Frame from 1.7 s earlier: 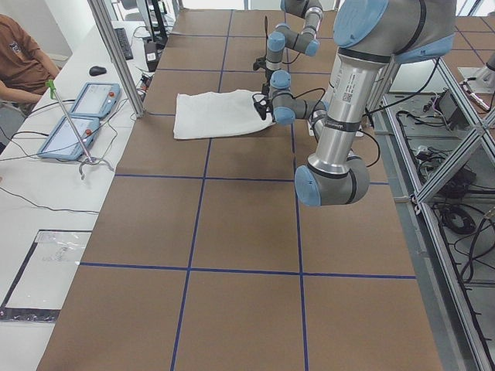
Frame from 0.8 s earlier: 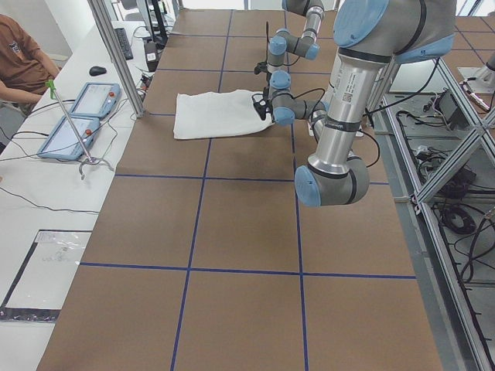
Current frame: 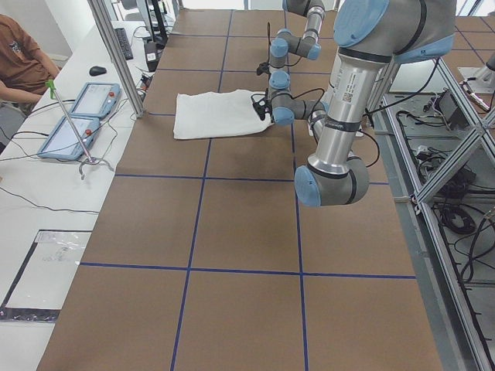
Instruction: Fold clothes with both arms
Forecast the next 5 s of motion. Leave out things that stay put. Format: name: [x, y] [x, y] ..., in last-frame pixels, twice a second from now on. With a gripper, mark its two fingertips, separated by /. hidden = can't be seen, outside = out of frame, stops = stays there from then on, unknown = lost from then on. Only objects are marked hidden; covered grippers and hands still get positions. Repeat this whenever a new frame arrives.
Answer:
white cloth garment: [221, 114] [221, 114] [221, 114] [221, 114] [222, 114] [231, 114] [239, 113] [244, 113] stops
robot's left gripper: [273, 122]/[272, 121] [272, 122]/[272, 121] [272, 123]/[272, 122] [272, 123]/[272, 123] [272, 123]/[272, 123] [273, 120]/[273, 120] [284, 112]/[284, 112] [304, 107]/[304, 107] [293, 107]/[293, 106] [264, 106]/[264, 106] [246, 109]/[246, 109]
robot's right gripper: [270, 103]/[278, 94] [271, 103]/[277, 96] [271, 103]/[277, 96] [270, 102]/[275, 97] [272, 100]/[273, 99] [273, 96]/[273, 95] [282, 90]/[283, 89] [300, 78]/[301, 77] [288, 77]/[289, 77] [268, 75]/[268, 74] [243, 74]/[244, 74]

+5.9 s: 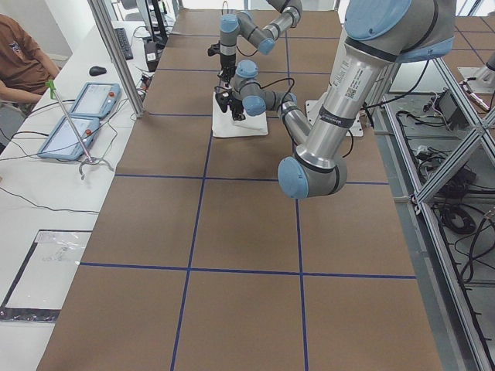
robot's left gripper: [234, 120]/[234, 120] [228, 120]/[227, 120] [226, 121]/[226, 120] [219, 125]/[212, 114] [212, 130]/[204, 115] [193, 147]/[191, 131] [171, 170]/[175, 151] [161, 217]/[175, 196] [172, 249]/[189, 228] [182, 261]/[198, 238] [195, 268]/[206, 242]
robot's right gripper: [228, 88]/[228, 87] [227, 89]/[228, 88] [227, 89]/[228, 88] [220, 87]/[230, 81] [215, 79]/[226, 73] [208, 55]/[215, 48] [211, 24]/[214, 18] [228, 8]/[228, 2] [240, 7]/[240, 1] [244, 8]/[243, 2] [245, 7]/[245, 1]

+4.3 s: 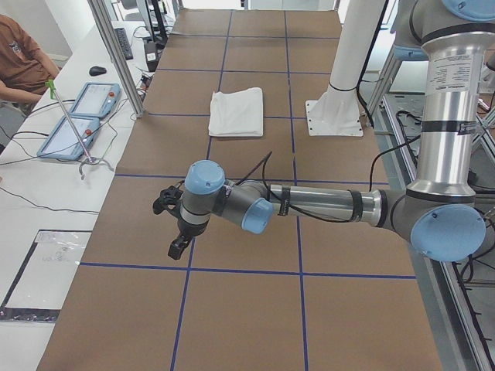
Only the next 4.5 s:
robot's left gripper: [177, 256]/[195, 234] [189, 265]/[202, 241] [200, 268]/[210, 242] stops
robot's right gripper: [243, 8]/[243, 2] [244, 8]/[244, 2] [246, 6]/[247, 0] [250, 7]/[251, 2] stops

